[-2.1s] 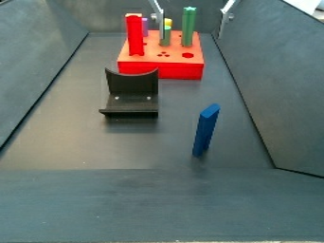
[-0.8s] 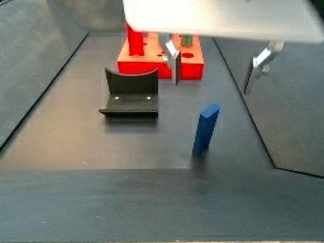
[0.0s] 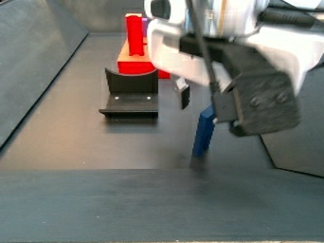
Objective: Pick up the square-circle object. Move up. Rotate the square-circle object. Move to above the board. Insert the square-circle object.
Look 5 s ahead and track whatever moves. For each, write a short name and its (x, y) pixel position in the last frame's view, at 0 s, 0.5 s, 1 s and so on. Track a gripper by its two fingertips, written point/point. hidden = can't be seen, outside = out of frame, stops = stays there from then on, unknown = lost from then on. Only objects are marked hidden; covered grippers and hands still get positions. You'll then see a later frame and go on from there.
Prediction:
blue square-circle peg: (206, 130) (206, 130) (205, 126) (202, 125) (203, 111) (205, 83) (208, 37) (208, 11) (209, 13) (210, 14) (210, 25)
gripper: (186, 107)/(231, 127) (187, 111)/(230, 130) (198, 113)/(217, 122) (196, 111)/(215, 120) (195, 103)/(214, 113) (199, 71)/(220, 79) (203, 16)/(224, 22) outside outside outside (201, 10)/(222, 10)

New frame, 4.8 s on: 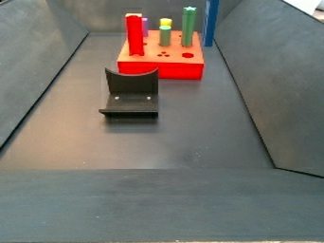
blue square-circle peg: (211, 15) (208, 40) (204, 66) (200, 83) stops
gripper: outside (198, 30)/(218, 30) (195, 57)/(212, 57) (192, 75)/(209, 74) (185, 75)/(215, 75) (182, 58)/(221, 59) (184, 47)/(225, 51) (187, 44)/(224, 55) (191, 42)/(220, 57) (196, 41)/(214, 59) (201, 41)/(209, 59)

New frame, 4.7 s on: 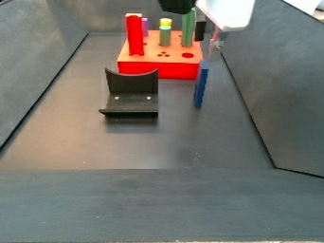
blue square-circle peg: (201, 84) (201, 83) (201, 83) (204, 71) (213, 44) (222, 17) (228, 2) hidden hidden hidden hidden
gripper: (198, 41)/(212, 59) (201, 47)/(208, 65) (198, 68)/(204, 88) (201, 70)/(204, 79) (210, 42)/(214, 49) (219, 11)/(224, 16) outside outside outside outside outside

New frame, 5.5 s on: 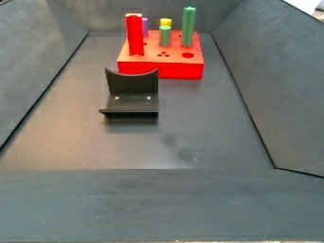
blue square-circle peg: hidden hidden hidden (190, 2) (191, 8) (191, 13) (188, 17) (188, 19) (188, 22) (189, 24) (190, 24)
gripper: outside outside outside outside (184, 6)/(196, 6) (184, 13)/(196, 12) (180, 12)/(192, 12) (182, 15)/(193, 16) (181, 19)/(193, 20) (182, 23)/(193, 23) (182, 23)/(193, 24)

